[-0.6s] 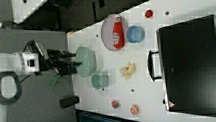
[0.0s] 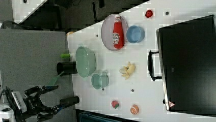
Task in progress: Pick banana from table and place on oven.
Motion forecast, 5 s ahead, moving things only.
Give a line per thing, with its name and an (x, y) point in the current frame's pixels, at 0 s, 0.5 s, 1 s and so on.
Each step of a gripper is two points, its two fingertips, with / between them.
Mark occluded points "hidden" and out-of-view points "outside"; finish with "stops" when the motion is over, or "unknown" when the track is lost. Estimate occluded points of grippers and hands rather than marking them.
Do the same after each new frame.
yellow plush peeled banana: (128, 70) (128, 70) (128, 70) (128, 70) (128, 69) (123, 67) (108, 66) (83, 63) (109, 62) (167, 63) (185, 66)
black two-finger gripper: (58, 87)/(69, 103) (79, 80)/(90, 94) (101, 74)/(110, 85) (120, 68)/(128, 78) (123, 69)/(129, 75) (120, 69)/(124, 73) (106, 68)/(111, 72) (82, 67)/(88, 71) (107, 67)/(112, 72) (161, 68)/(165, 73) (178, 68)/(183, 76)

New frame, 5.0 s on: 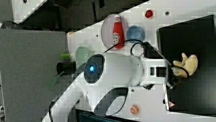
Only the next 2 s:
black two-finger gripper: (181, 69)/(186, 76) (149, 65)/(159, 76) (119, 62)/(133, 77) (96, 67)/(107, 82) (73, 71)/(81, 88)

